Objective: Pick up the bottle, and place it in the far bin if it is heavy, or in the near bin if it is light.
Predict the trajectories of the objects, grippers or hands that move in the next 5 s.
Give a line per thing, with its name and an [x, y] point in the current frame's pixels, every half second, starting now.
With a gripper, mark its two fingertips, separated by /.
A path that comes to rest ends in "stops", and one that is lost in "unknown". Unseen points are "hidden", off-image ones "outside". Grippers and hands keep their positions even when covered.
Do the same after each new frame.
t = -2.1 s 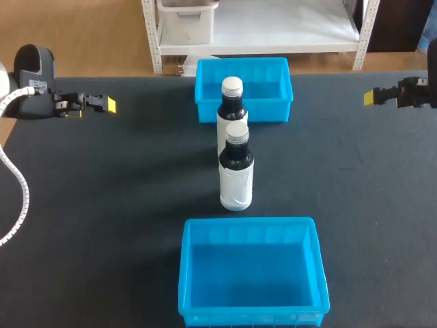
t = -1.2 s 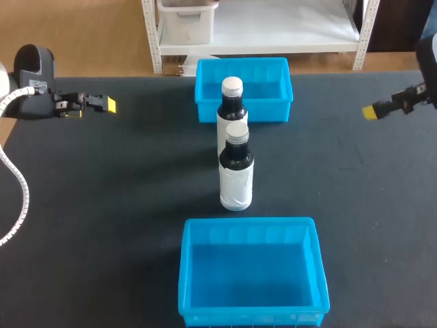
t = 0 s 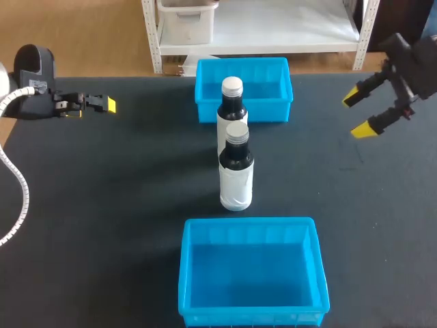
dark bottle with white label: [236, 169] [236, 169] [236, 169] [236, 169] [236, 169] [236, 169] [236, 169] [236, 169] [237, 166] [241, 162] [257, 149]
robot's right gripper: [353, 134]/[345, 105] [308, 140]/[301, 108] [279, 152]/[273, 119] [261, 157]/[254, 126] [245, 163]/[239, 132] [236, 163]/[231, 132] [235, 163]/[230, 133] [233, 160]/[230, 137] [230, 155]/[228, 140] [234, 150]/[232, 135] [251, 135]/[249, 119]

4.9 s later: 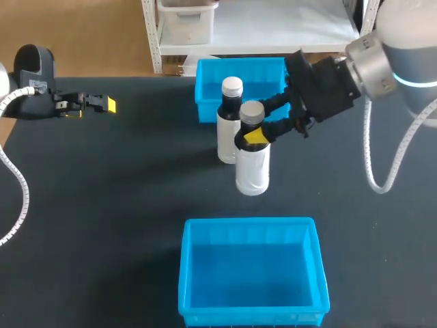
dark bottle with white label: [253, 152] [274, 139] [280, 143] [264, 157] [276, 153] [322, 124] [350, 86] [339, 55] [313, 33] [276, 28] [248, 34]
robot's right gripper: [246, 138]/[244, 123] [269, 124]/[267, 108] [274, 127]/[273, 109] [256, 149]/[253, 128] [261, 142]/[259, 121] [318, 111]/[318, 92] [350, 70]/[350, 53] [339, 38]/[340, 24] [310, 13]/outside [271, 11]/outside [241, 19]/[242, 7]

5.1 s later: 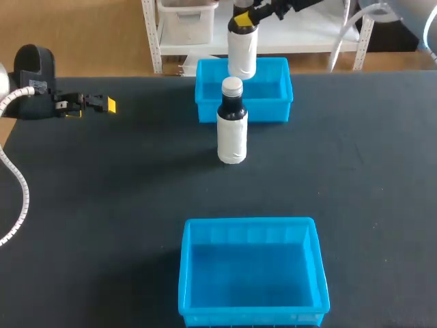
dark bottle with white label: [242, 36] [231, 45] [225, 57] [221, 65] stops
robot's right gripper: [237, 21]/[239, 9] [225, 31]/[228, 20] [216, 44]/[220, 33] [213, 53]/[218, 43] [214, 55]/[219, 45] [223, 59]/[233, 39] [264, 67]/[263, 50] [280, 82]/[272, 66] [262, 105]/[252, 88] [244, 109]/[238, 89] [231, 114]/[229, 92]

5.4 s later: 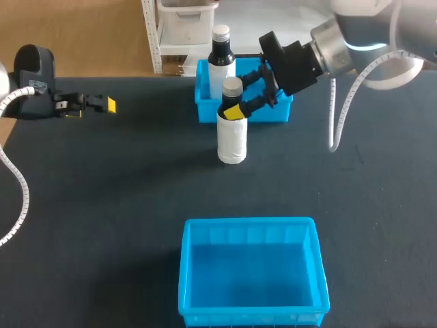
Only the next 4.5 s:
dark bottle with white label: [232, 124] [236, 123] [253, 114] [286, 108] [296, 119] [276, 146] [252, 175] [231, 202] [222, 225] [218, 234]
robot's right gripper: [226, 116]/[225, 95] [225, 109]/[225, 99] [245, 97]/[245, 86] [279, 90]/[278, 78] [290, 101]/[287, 87] [271, 131]/[266, 114] [244, 162]/[238, 143] [225, 190]/[215, 172] [216, 216]/[204, 198] [211, 226]/[199, 209]

